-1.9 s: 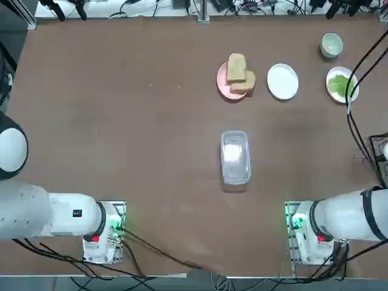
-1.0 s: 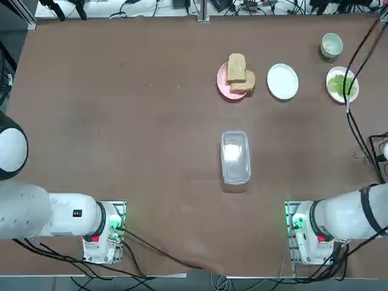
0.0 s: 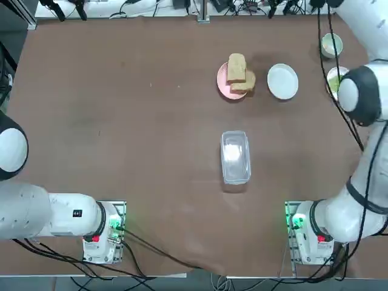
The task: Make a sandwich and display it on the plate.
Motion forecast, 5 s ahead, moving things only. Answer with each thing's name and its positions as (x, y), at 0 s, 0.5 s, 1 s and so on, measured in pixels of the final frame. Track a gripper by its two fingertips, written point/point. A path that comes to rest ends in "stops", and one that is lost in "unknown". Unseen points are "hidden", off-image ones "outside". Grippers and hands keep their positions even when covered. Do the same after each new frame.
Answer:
right gripper: (270, 18)/(284, 15) (260, 18)/(273, 15) (249, 30)/(259, 25) (241, 42)/(249, 37) (238, 46)/(246, 42) (235, 50)/(242, 46) (234, 54)/(241, 50) (235, 56)/(241, 53) (236, 58)/(240, 55) (236, 60)/(240, 57) (237, 62)/(239, 60)

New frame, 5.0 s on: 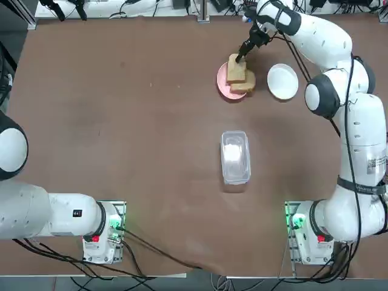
bread slice: (236, 68) (236, 68) (239, 62) (252, 39) (282, 30) (296, 36) (298, 53) (294, 57) (288, 59) (284, 67) (284, 69)
right gripper: (237, 62)/(239, 60) (238, 61)/(240, 59) (241, 52)/(242, 52) (255, 28)/(256, 28) (288, 18)/(289, 19) (302, 24)/(303, 25) (304, 42)/(306, 43) (303, 49)/(304, 51) (296, 53)/(298, 55) (292, 59)/(294, 62) (291, 61)/(293, 64)

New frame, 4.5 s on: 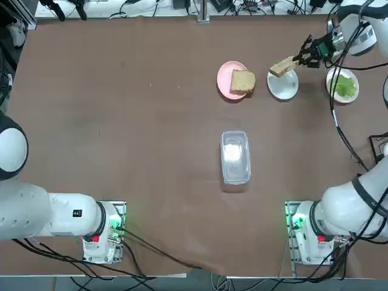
bread slice: (284, 67) (284, 69) (283, 71) (283, 72) (283, 73) (281, 77) (281, 81) stops
right gripper: (292, 59)/(294, 62) (291, 61)/(293, 64) (291, 63)/(293, 66) (290, 65)/(292, 68) (290, 66)/(292, 70) (293, 62)/(297, 74) (296, 54)/(302, 71) (310, 48)/(319, 62) (320, 44)/(334, 53) (321, 46)/(333, 50) (319, 49)/(326, 49)

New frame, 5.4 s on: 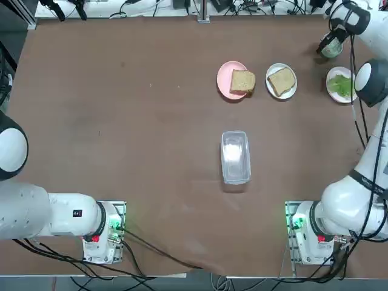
small green bowl: (332, 45) (332, 44) (335, 38) (335, 32) (319, 38) (303, 51) (291, 61) (285, 66) (282, 70) (282, 71) (283, 67)
right gripper: (317, 52)/(322, 49) (319, 52)/(322, 50) (323, 47)/(325, 44) (324, 38)/(325, 36) (309, 38)/(311, 37) (295, 45)/(297, 45) (285, 52)/(287, 52) (280, 56)/(282, 56) (279, 59)/(281, 58) (280, 61)/(282, 60) (283, 58)/(284, 58)

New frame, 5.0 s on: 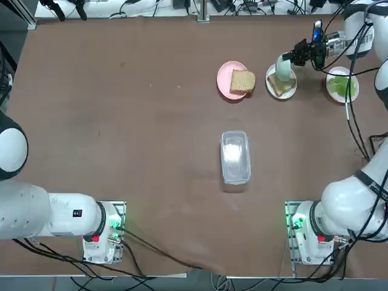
small green bowl: (283, 67) (284, 67) (286, 67) (286, 66) (286, 65) (285, 65) (285, 66) (286, 67) (287, 66) (292, 63) (301, 57)
right gripper: (283, 58)/(284, 58) (285, 58)/(286, 58) (288, 58)/(289, 58) (289, 58)/(290, 59) (289, 56)/(290, 58) (289, 57)/(290, 58) (289, 58)/(290, 59) (290, 60)/(291, 61) (291, 60)/(293, 61) (296, 57)/(297, 58) (302, 54)/(304, 54)

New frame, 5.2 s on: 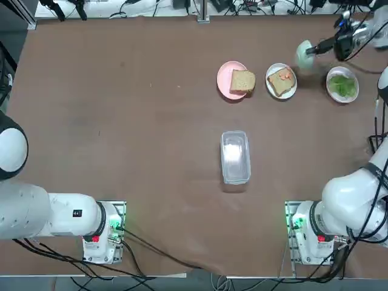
small green bowl: (305, 55) (319, 44) (332, 39) (336, 41) (340, 43) (342, 44) (339, 46) stops
right gripper: (306, 52)/(307, 52) (315, 46)/(316, 46) (322, 48)/(324, 46) (326, 50)/(328, 48) (329, 52)/(332, 49) (330, 53)/(334, 49) (327, 53)/(333, 47) (327, 49)/(334, 43) (335, 49)/(339, 43) (341, 71)/(343, 63) (343, 81)/(346, 73)

